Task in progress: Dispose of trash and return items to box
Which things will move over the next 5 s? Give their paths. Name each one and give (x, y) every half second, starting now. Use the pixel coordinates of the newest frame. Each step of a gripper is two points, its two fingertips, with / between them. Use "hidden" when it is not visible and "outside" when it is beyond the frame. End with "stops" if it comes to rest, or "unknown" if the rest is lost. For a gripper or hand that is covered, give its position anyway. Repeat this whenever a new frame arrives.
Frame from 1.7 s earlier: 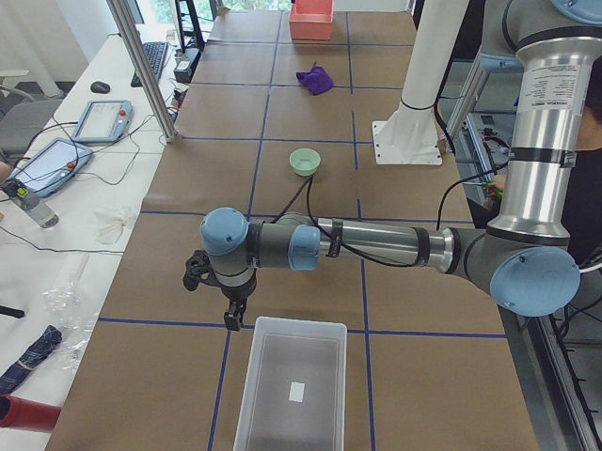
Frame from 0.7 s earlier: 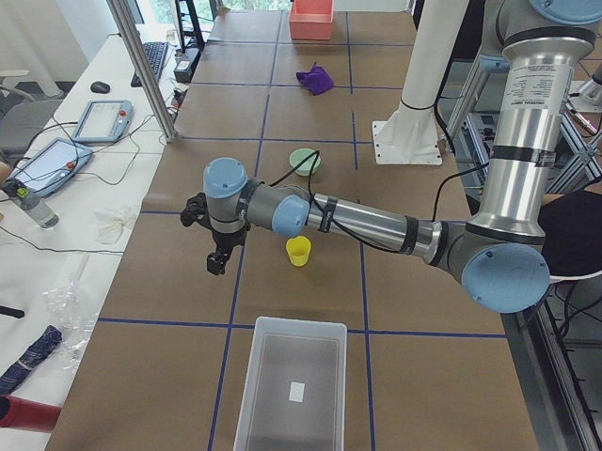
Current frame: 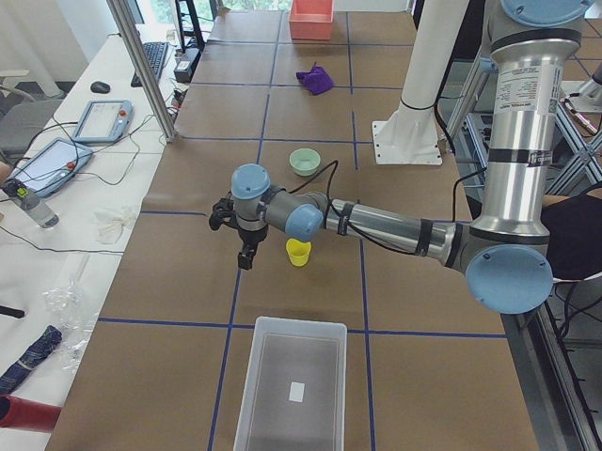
yellow cup: (298, 251) (298, 251) (298, 251) (298, 247) (299, 239) (300, 231) (298, 223) (292, 216) (271, 205) (256, 208) (240, 212)
robot's left gripper: (259, 267)/(268, 242) (285, 267)/(290, 241) (291, 270)/(295, 245) (296, 273)/(299, 250) (297, 264)/(298, 257) (301, 247)/(301, 246) (298, 226)/(298, 226) (292, 226)/(292, 225) (269, 214)/(269, 213) (235, 208)/(235, 207) (229, 214)/(230, 213)
robot's right gripper: outside (287, 1)/outside (286, 1)/outside (285, 1)/outside (284, 0)/outside (283, 3)/outside (287, 17)/(289, 10) (295, 37)/(298, 30) (302, 54)/(306, 46) (307, 66)/(311, 57) (307, 77)/(310, 68)

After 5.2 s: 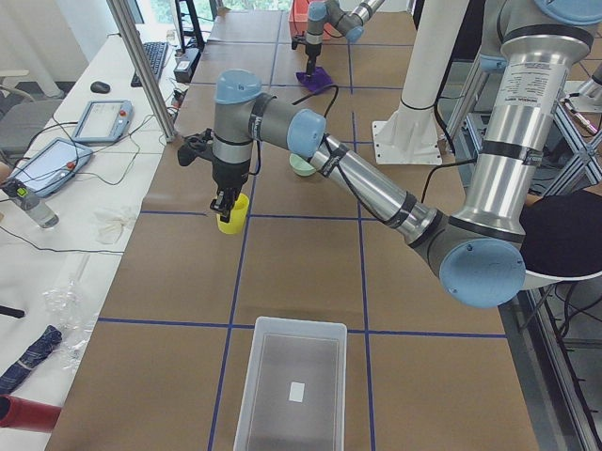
yellow cup: (232, 213) (226, 232) (237, 264) (249, 297) (264, 329) (299, 351) (302, 352) (304, 352) (302, 350) stops
purple cloth: (315, 80) (315, 80) (314, 72) (313, 63) (310, 52) (302, 28) (300, 17) (298, 6) (301, 5) (304, 3) (307, 2)
robot's left gripper: (226, 220)/(226, 220) (216, 244)/(216, 243) (212, 266)/(213, 265) (222, 314)/(222, 313) (267, 345)/(267, 343) (299, 362)/(299, 361) (303, 362)/(303, 361) (304, 364)/(304, 362) (297, 358)/(298, 357) (289, 361)/(297, 344) (280, 355)/(295, 325)
robot's right gripper: (307, 80)/(310, 70) (307, 81)/(311, 71) (310, 79)/(310, 77) (310, 66)/(311, 66) (304, 42)/(304, 41) (297, 21)/(297, 20) (294, 8)/(295, 7) outside outside outside outside

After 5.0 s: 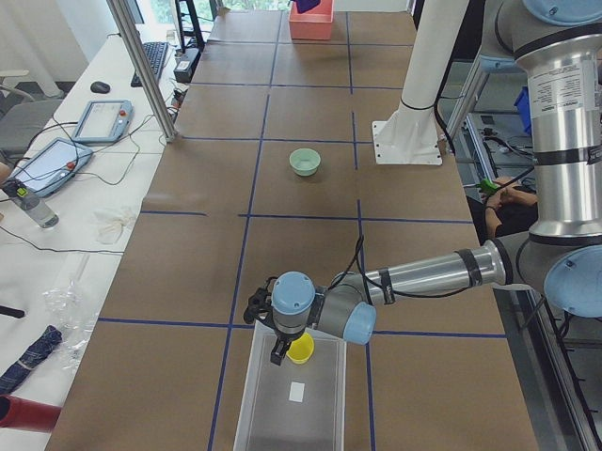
purple cloth: (307, 2) hidden hidden hidden (312, 4) (310, 10) (308, 16) stops
robot's left gripper: (281, 356)/(295, 326) (265, 329)/(279, 298) (247, 272)/(258, 243) (263, 229)/(270, 203) (290, 203)/(293, 178) (304, 181)/(305, 158) (315, 175)/(313, 154) (312, 175)/(309, 156) (309, 181)/(306, 164) (308, 182)/(307, 170) (308, 175)/(308, 174)
robot's right gripper: outside outside outside outside outside outside outside (298, 4)/outside (297, 7)/(298, 1) stops

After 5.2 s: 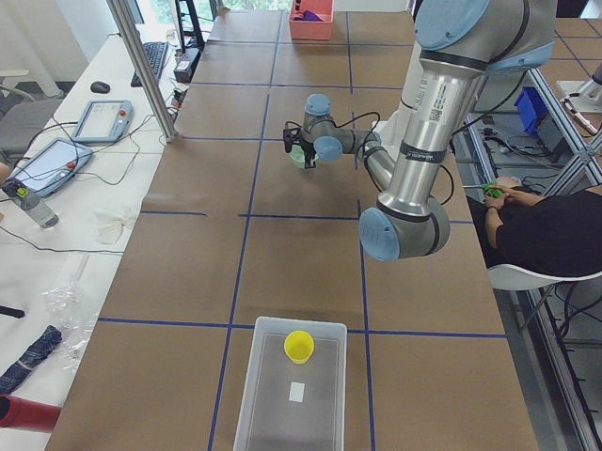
light green bowl: (305, 155) (289, 163) (273, 172) (257, 180) (252, 251) (248, 325) (258, 370) (273, 406) (281, 422) stops
robot's left gripper: (307, 168)/(307, 167) (290, 156)/(290, 156) (273, 163)/(273, 163) (256, 194)/(256, 193) (235, 264)/(235, 264) (242, 360)/(243, 359) (272, 416)/(272, 415) (280, 435)/(280, 433) (278, 448)/(280, 419) (253, 421)/(261, 380) (219, 353)/(235, 317)

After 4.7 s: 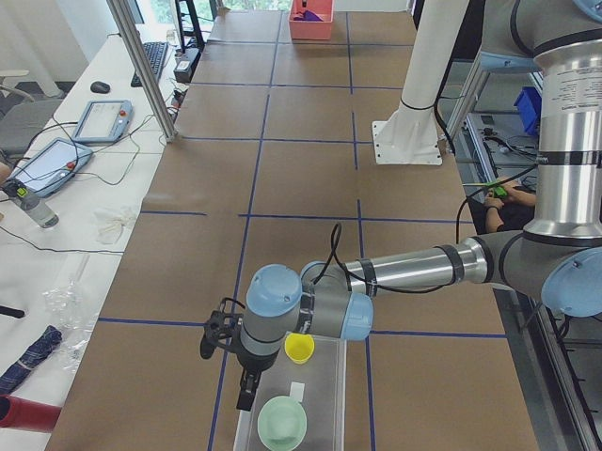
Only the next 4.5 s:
robot's left gripper: (236, 388)/(248, 349) (222, 339)/(237, 305) (242, 321)/(255, 289) (250, 317)/(262, 285) stops

